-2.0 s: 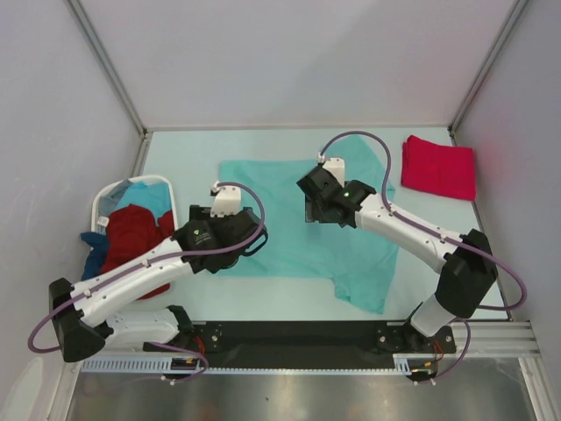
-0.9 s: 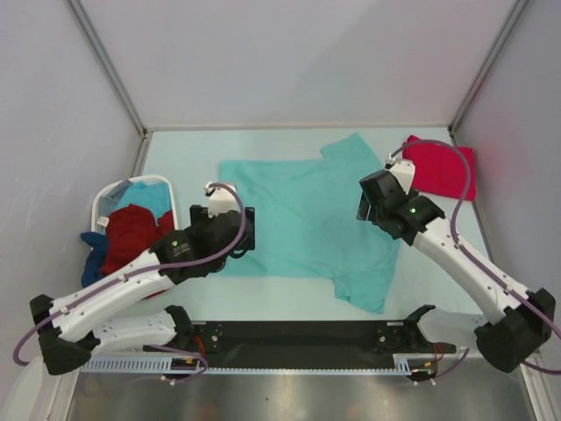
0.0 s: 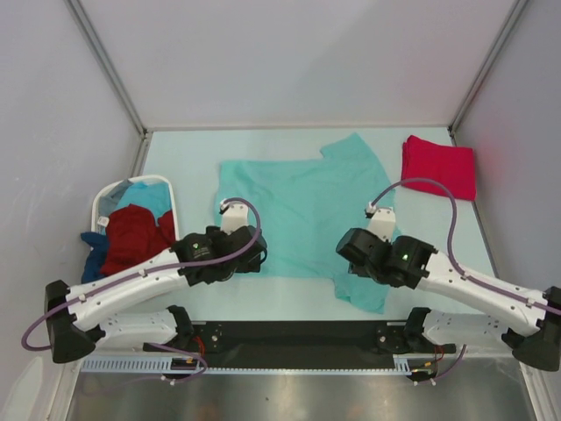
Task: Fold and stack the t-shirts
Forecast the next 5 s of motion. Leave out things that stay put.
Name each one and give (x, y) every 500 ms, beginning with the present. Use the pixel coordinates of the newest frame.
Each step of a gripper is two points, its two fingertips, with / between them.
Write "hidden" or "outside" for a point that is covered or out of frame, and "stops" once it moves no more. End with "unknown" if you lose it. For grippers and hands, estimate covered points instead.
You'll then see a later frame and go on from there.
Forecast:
robot's left gripper: (225, 255)/(254, 257) (222, 260)/(254, 261) (218, 264)/(249, 264) (219, 264)/(250, 264) (217, 263)/(249, 263) (218, 262)/(249, 262) stops
robot's right gripper: (354, 262)/(367, 263) (351, 279)/(363, 281) (355, 295)/(366, 297) (376, 290)/(386, 294) (377, 282)/(387, 286) (376, 285)/(386, 289) (363, 255)/(373, 259) (363, 288)/(372, 291) (364, 305)/(374, 308) (362, 307)/(372, 310) (359, 302)/(370, 306)

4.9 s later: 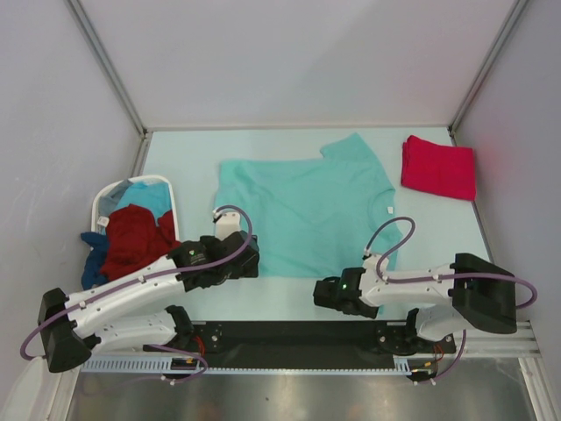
robot's left gripper: (222, 264)/(252, 264) (222, 265)/(252, 265) (217, 265)/(246, 262) (209, 270)/(236, 262) (218, 275)/(233, 270) (215, 280)/(228, 275) (214, 278)/(230, 271) (215, 276)/(228, 271) (225, 274)/(228, 273) (225, 270)/(225, 270) (222, 255)/(222, 255)
robot's right gripper: (360, 303)/(371, 307) (361, 302)/(361, 302) (361, 301)/(361, 301) (362, 300)/(362, 300) (365, 296)/(365, 296) (368, 296)/(368, 296) (368, 295)/(368, 295) (367, 295)/(367, 295) (367, 294)/(367, 294) (365, 291)/(365, 291) (363, 278)/(363, 278)

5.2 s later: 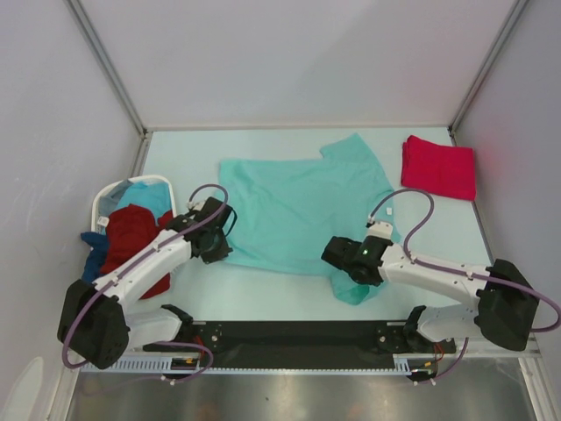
turquoise t-shirt: (314, 215) (313, 210) (311, 206) stops
robot's left gripper: (222, 257)/(222, 257) (224, 243)/(224, 243) (224, 237)/(224, 237) (228, 226)/(228, 226) (229, 228)/(229, 228) (232, 218)/(232, 218) (215, 218)/(241, 208) (218, 221)/(246, 212) (220, 238)/(249, 230) (226, 239)/(254, 233) (228, 241)/(254, 235)
robot's right gripper: (367, 271)/(367, 271) (377, 243)/(377, 243) (375, 225)/(375, 225) (372, 213)/(372, 213) (371, 211)/(371, 211) (369, 212)/(369, 212) (361, 206)/(378, 213) (349, 206)/(361, 210) (357, 242)/(367, 245) (352, 235)/(361, 238) (353, 228)/(362, 230)

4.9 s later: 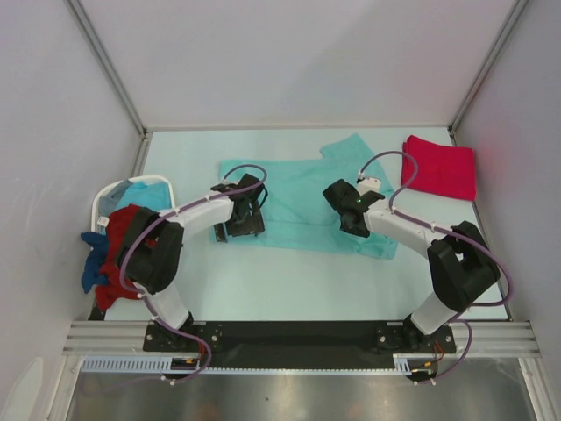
robot's right gripper: (353, 227)/(362, 230) (357, 219)/(365, 221) (356, 201)/(362, 203) (365, 213)/(365, 213) (363, 244)/(363, 244) (358, 241)/(358, 241) (354, 224)/(354, 224) (365, 220)/(367, 221) (383, 237)/(392, 241) (384, 249)/(393, 253) (386, 252)/(387, 253)

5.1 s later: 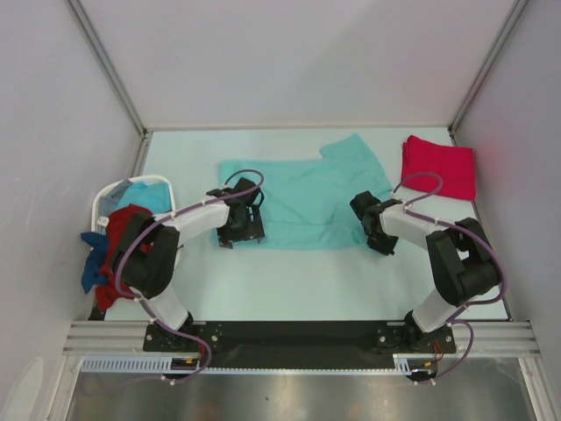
robot's left gripper: (233, 246)/(257, 241) (233, 246)/(257, 241) (233, 248)/(257, 242) (235, 218)/(261, 213) (244, 167)/(271, 160) (236, 166)/(260, 158) (234, 170)/(258, 163) (234, 174)/(257, 167) (232, 175)/(255, 167) (226, 196)/(250, 188) (231, 208)/(254, 202)
robot's right gripper: (387, 253)/(387, 253) (392, 258)/(392, 258) (390, 259)/(399, 262) (366, 192)/(385, 199) (364, 163)/(379, 169) (374, 157)/(386, 164) (368, 157)/(380, 164) (373, 161)/(381, 165) (369, 159)/(381, 165) (360, 163)/(372, 168) (367, 205)/(379, 209)

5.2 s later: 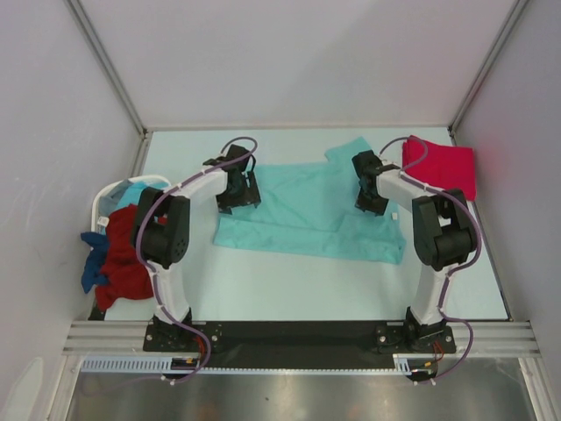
turquoise t-shirt: (315, 206) (315, 206) (315, 210) (315, 218) (313, 225) stops
robot's left gripper: (232, 212)/(255, 207) (244, 219)/(244, 219) (247, 225)/(247, 225) (252, 246)/(252, 246) (244, 260)/(245, 260) (240, 213)/(264, 208) (237, 244)/(262, 243) (236, 260)/(260, 259) stops
robot's right gripper: (367, 210)/(377, 213) (371, 215)/(371, 215) (367, 225)/(367, 225) (359, 249)/(359, 249) (361, 263)/(361, 263) (342, 203)/(359, 207) (355, 243)/(371, 246) (342, 274)/(357, 276) (343, 273)/(343, 273) (341, 265)/(351, 266) (347, 264)/(352, 265)

